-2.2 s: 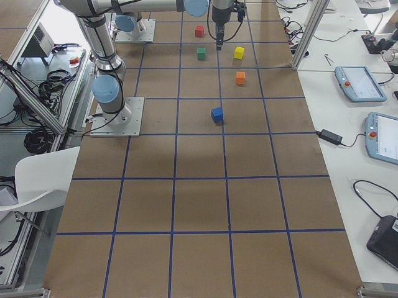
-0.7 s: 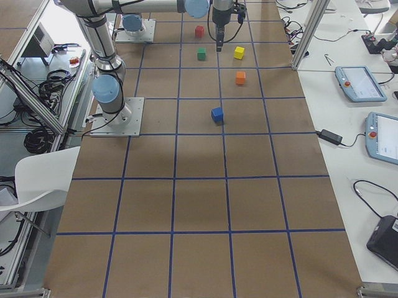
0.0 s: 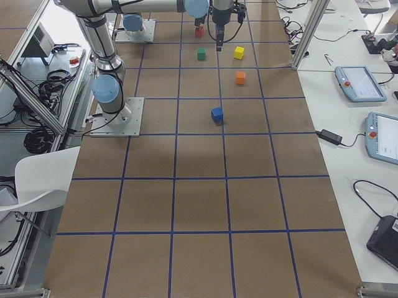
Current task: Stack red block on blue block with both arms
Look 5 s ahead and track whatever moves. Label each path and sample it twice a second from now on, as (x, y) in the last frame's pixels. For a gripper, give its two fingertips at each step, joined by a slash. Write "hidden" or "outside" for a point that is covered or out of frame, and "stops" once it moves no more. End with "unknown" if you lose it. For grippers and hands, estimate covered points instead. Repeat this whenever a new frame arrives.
red block: (199, 31) (205, 31) (211, 30) (214, 36) (211, 57) (209, 71) (207, 75) stops
robot's left gripper: (202, 23)/(197, 30) (200, 26)/(197, 31) (208, 22)/(207, 27) (214, 32)/(214, 37) (209, 55)/(210, 61) (206, 69)/(206, 75) (211, 57)/(212, 67) (224, 21)/(226, 29) outside/(221, 5) outside/(215, 1) outside/(213, 1)
robot's right gripper: (219, 39)/(219, 51) (219, 38)/(219, 51) (219, 38)/(219, 51) (219, 40)/(219, 52) (219, 41)/(219, 53) (219, 41)/(219, 53) (219, 41)/(218, 53) (215, 44)/(215, 56) (212, 48)/(213, 59) (213, 58)/(213, 69) (211, 65)/(211, 75)

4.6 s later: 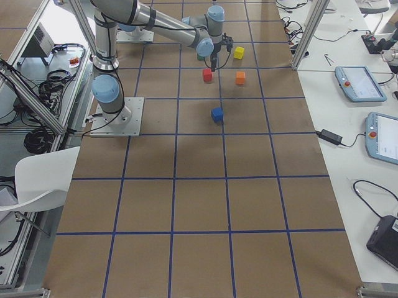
red block: (207, 75) (207, 75) (207, 76) (208, 79) (212, 89) (216, 99) (218, 105) stops
robot's right gripper: (213, 60)/(213, 71) (210, 65)/(211, 76) (207, 70)/(207, 79) (207, 72)/(208, 78) (214, 77)/(215, 83) (217, 98)/(220, 105) (216, 104)/(220, 111) stops

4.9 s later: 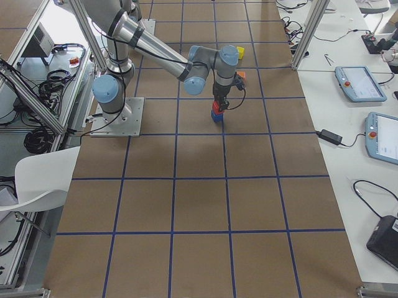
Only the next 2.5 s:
robot's right gripper: (216, 104)/(220, 112) (215, 104)/(220, 113) (218, 100)/(225, 112) (224, 75)/(230, 86) (220, 42)/(224, 54) (221, 35)/(223, 48)

